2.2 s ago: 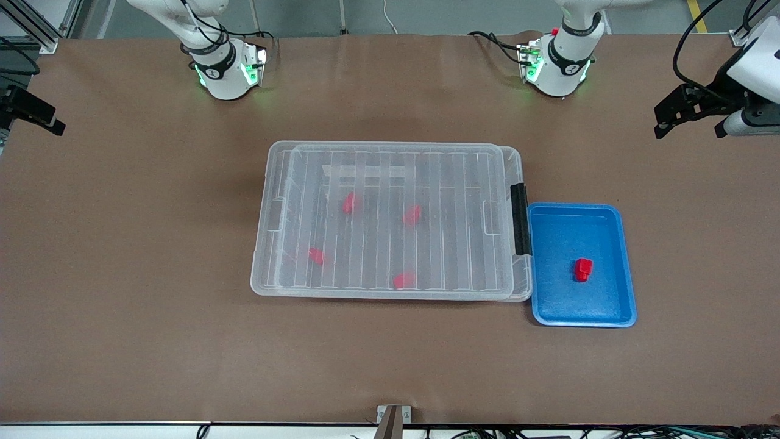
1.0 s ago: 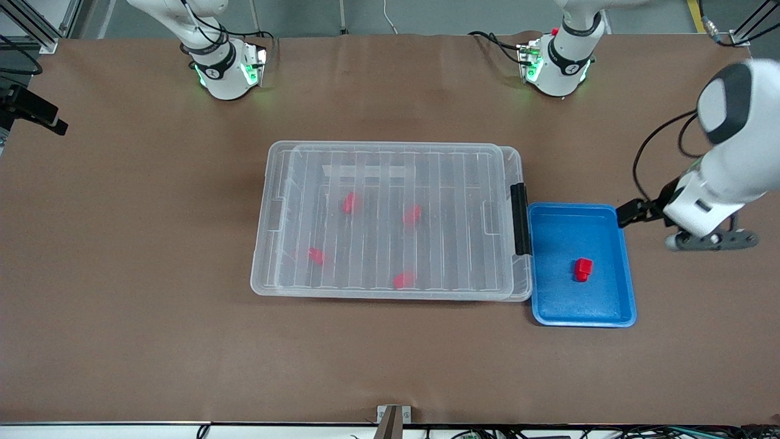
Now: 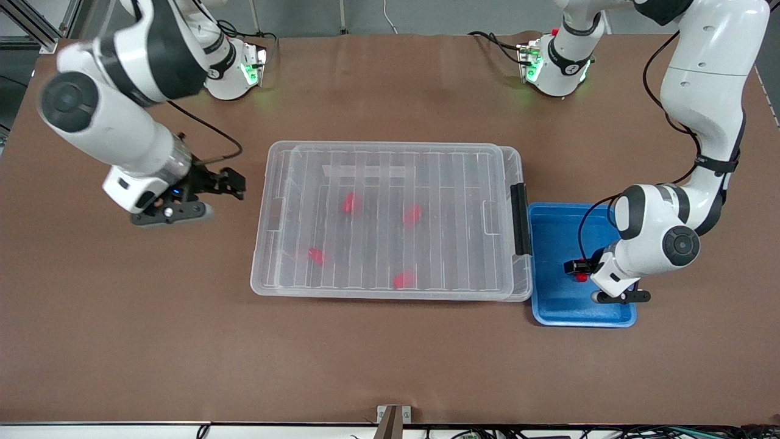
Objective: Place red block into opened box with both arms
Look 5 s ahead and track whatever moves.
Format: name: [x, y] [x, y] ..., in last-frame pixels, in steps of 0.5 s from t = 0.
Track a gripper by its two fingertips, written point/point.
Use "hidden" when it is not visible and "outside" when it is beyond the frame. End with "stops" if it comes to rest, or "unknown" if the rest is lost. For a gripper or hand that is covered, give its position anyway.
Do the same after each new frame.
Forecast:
red block: [584, 270] [584, 270] [581, 261] [581, 240] [534, 227] [483, 223] hidden hidden hidden hidden [459, 216]
clear plastic box lid: [384, 220] [384, 220] [384, 220] [364, 220] [332, 220] [308, 221] stops
robot's left gripper: [568, 271]/[592, 270] [571, 272]/[583, 271] [570, 258]/[583, 259] [572, 235]/[587, 235] [526, 223]/[542, 222] [471, 216]/[486, 215] [448, 214]/[461, 214] [451, 213]/[463, 213] [452, 213]/[464, 214] [455, 221]/[481, 221] [475, 218]/[514, 216]
robot's right gripper: [199, 202]/[240, 196] [229, 225]/[266, 219] [236, 231]/[272, 223] [213, 235]/[249, 229] [181, 231]/[218, 226] [144, 229]/[183, 224] [131, 228]/[171, 223] [43, 198]/[91, 203] outside/[42, 150] outside/[48, 152] outside/[47, 156]

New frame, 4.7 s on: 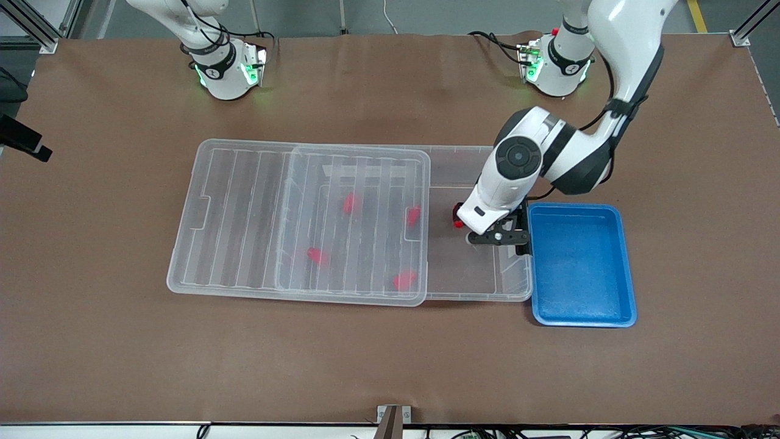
clear plastic box lid: [305, 221] [305, 221] [305, 221] [305, 221] [305, 221] [310, 221] [323, 221] [344, 222] [367, 223] [384, 223] [386, 223]
robot's left gripper: [464, 221]/[500, 221] [501, 219]/[543, 214] [577, 230]/[626, 226] [627, 200]/[683, 200] [681, 156]/[740, 159] [677, 118]/[733, 121] [669, 116]/[725, 118] [669, 121]/[724, 122] [670, 127]/[724, 127] stops
robot's right gripper: outside/[48, 157] outside/[47, 156] [3, 148]/[53, 154] [85, 205]/[108, 203] [149, 220]/[149, 220] [179, 222]/[180, 222] [200, 219]/[200, 219] [226, 216]/[226, 216] [247, 216]/[247, 216] [265, 216]/[265, 216] [210, 210]/[210, 210]

